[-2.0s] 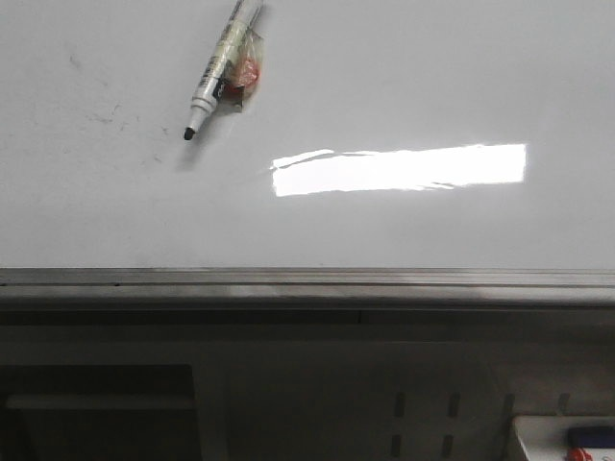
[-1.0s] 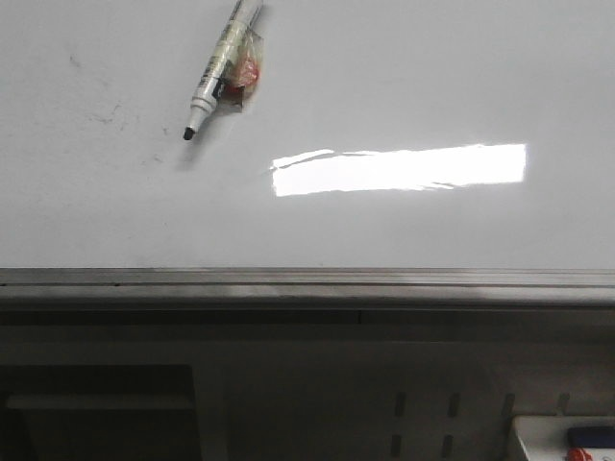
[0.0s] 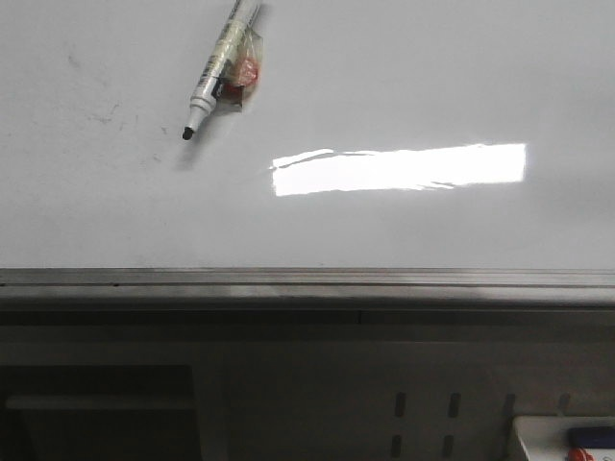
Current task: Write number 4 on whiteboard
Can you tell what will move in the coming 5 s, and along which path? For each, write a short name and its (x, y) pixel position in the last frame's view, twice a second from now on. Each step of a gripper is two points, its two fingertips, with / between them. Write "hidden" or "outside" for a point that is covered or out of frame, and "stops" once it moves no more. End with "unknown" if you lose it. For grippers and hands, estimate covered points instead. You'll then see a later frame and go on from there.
white marker with taped red magnet: (228, 63) (228, 63) (228, 63) (239, 60) (272, 76) (310, 97) (314, 78) (312, 60) (300, 82) (334, 86) (385, 90)
robot's left gripper: outside outside (211, 39)/(255, 35) (258, 89)/(270, 89) (257, 144)/(263, 152) (254, 155)/(252, 173) (269, 96)/(266, 114) (278, 89)/(276, 107) (281, 78)/(278, 108) outside outside
robot's right gripper: outside outside outside outside outside outside (484, 93)/(452, 56) (300, 181)/(321, 156) (306, 200)/(314, 187) (363, 187)/(370, 174) (434, 126)/(448, 119)

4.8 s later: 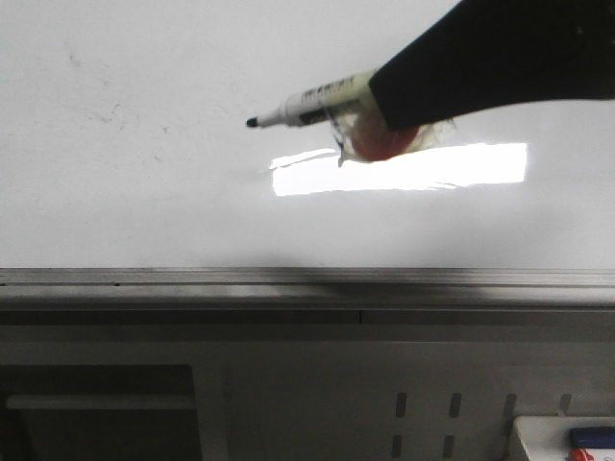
white marker with taped red magnet: (381, 97) (392, 79) (384, 81) (354, 135) (372, 153) (427, 106) (438, 79) (400, 78) (386, 148) (363, 164) hidden
robot's right gripper: (422, 194)/(431, 181) (419, 151)/(434, 145) (414, 162)/(430, 159) (339, 267)/(354, 263) (389, 232)/(404, 229) (488, 214)/(504, 215) (467, 31)/(482, 39) (405, 141)/(420, 144) (406, 189)/(421, 192) (424, 333)/(440, 335) outside

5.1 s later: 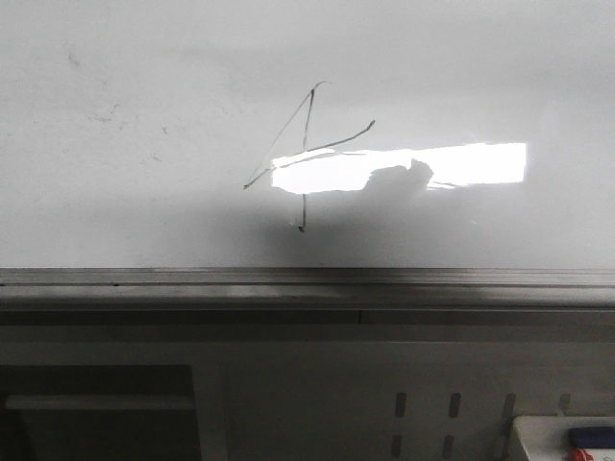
white marker with taped red magnet: hidden (370, 12) (186, 4) (172, 4) (136, 4) (96, 14) (102, 40) (107, 66) (107, 82) (100, 77) (98, 74)
robot's left gripper: outside outside outside outside outside outside (126, 6)/(140, 3) (144, 75)/(158, 73) (136, 100)/(171, 92) (113, 80)/(173, 60) outside
robot's right gripper: outside (438, 81)/(434, 68) outside outside outside outside outside outside outside outside outside

